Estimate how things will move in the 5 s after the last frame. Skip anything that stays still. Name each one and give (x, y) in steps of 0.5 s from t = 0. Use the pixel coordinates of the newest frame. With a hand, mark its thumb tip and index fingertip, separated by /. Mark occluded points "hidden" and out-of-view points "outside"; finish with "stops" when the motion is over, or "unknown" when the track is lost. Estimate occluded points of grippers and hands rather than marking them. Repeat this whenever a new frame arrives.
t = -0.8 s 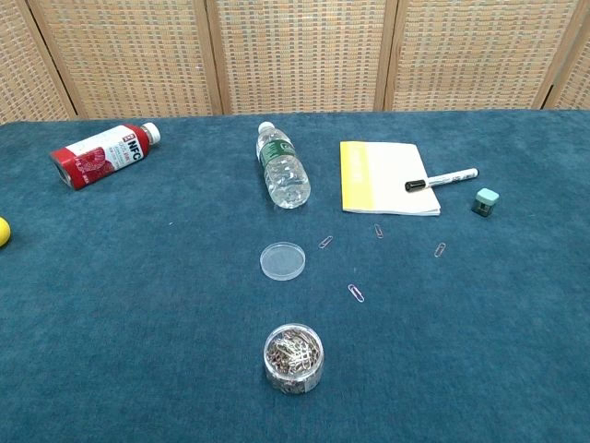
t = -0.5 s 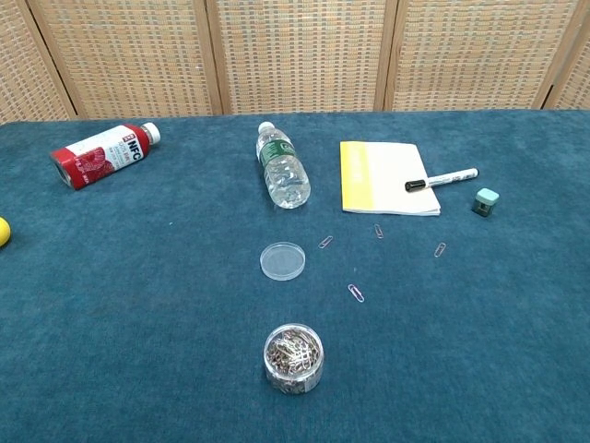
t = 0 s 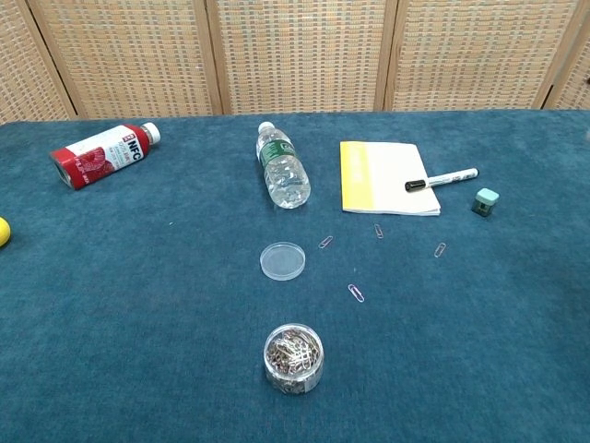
small metal paper clip: (440, 249) (440, 249) (440, 249) (440, 249) (440, 249) (440, 250) (445, 251) (447, 236) (421, 228) (357, 268) (315, 295)
five-fingered robot hand: outside outside (455, 243)/(430, 227) (449, 248)/(433, 237) (439, 250)/(426, 241) (441, 255)/(427, 246) (440, 256)/(436, 250) (440, 243)/(439, 236) (412, 238)/(412, 231) (349, 282)/(347, 274) (307, 310)/(305, 302)

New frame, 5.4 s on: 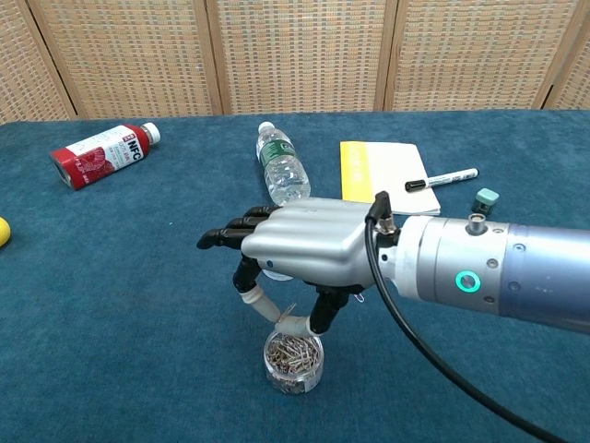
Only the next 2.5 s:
small metal paper clip: (287, 313) (263, 329) (274, 338) (284, 349) stops
five-fingered robot hand: (278, 327)/(277, 319) (255, 343)/(254, 335) (267, 349)/(259, 337) (281, 345)/(261, 323) (373, 254)/(317, 196) outside

